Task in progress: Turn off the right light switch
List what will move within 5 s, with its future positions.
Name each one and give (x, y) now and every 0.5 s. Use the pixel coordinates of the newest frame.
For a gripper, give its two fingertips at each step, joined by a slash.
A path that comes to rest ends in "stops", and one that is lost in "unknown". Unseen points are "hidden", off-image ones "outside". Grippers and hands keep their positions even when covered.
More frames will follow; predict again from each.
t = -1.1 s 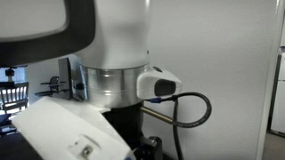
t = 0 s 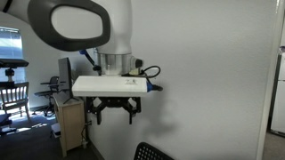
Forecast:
gripper: (130, 123)/(101, 124) (126, 112)/(101, 112) (135, 108)/(112, 112) (141, 90)/(126, 101) (142, 84)/(130, 96) (144, 82)/(133, 95) (145, 79)/(137, 91) (149, 71)/(143, 83) (149, 71)/(143, 84) (153, 68)/(148, 80) (152, 72)/(147, 84)

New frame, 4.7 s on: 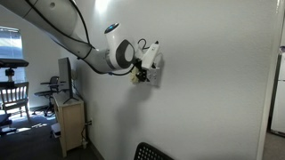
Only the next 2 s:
gripper: (154, 69)/(149, 81) (152, 73)/(147, 85) (154, 76)/(148, 88) (153, 79)/(145, 90) (145, 90)/(135, 99)

